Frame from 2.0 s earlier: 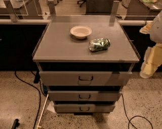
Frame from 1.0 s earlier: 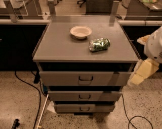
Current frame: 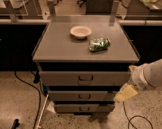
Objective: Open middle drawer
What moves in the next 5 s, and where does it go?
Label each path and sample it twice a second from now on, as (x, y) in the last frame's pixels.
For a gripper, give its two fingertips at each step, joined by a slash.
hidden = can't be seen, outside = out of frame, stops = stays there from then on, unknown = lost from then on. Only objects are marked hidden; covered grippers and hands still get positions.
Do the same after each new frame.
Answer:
robot gripper: (115, 101)/(130, 67) (116, 93)/(125, 73) (118, 85)/(120, 80) (118, 92)/(119, 89) (118, 97)/(119, 95) (117, 101)/(118, 99) (116, 104)/(117, 103) (115, 101)/(117, 100) (114, 99)/(115, 97) (114, 95)/(116, 94) (114, 96)/(115, 95)

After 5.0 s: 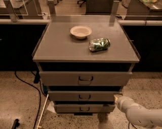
robot gripper: (114, 96)/(115, 95) (112, 95)/(114, 94) (110, 93)/(112, 92) (109, 91)/(111, 90) (108, 90)/(110, 89) (108, 89)/(110, 88) (108, 88)/(111, 87) (107, 89)/(110, 88) (107, 90)/(110, 89) stops

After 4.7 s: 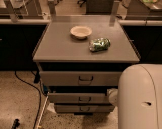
gray drawer with black handle: (85, 97) (85, 98) (85, 99) (85, 100) (85, 100) (85, 100) (85, 100) (85, 100) (85, 102) (85, 103) (85, 104)
robot gripper: (108, 90)/(110, 89) (107, 91)/(109, 90) (107, 92)/(108, 91) (106, 93)/(107, 92) (105, 94)/(106, 93) (104, 95)/(105, 93) (104, 95)/(105, 93) (105, 95)/(106, 94) (106, 98)/(107, 97) (107, 101)/(107, 99) (106, 102)/(107, 101)

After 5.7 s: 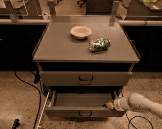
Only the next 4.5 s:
gray drawer with black handle: (85, 105) (85, 106) (85, 107) (85, 108) stops
robot gripper: (105, 105)/(106, 103) (105, 106)/(106, 105) (104, 107)/(105, 106) (105, 109)/(105, 107) (106, 106)/(107, 104) (108, 102)/(109, 100) (108, 100)/(109, 98) (108, 100)/(109, 98) (104, 104)/(116, 95) (100, 107)/(122, 93)

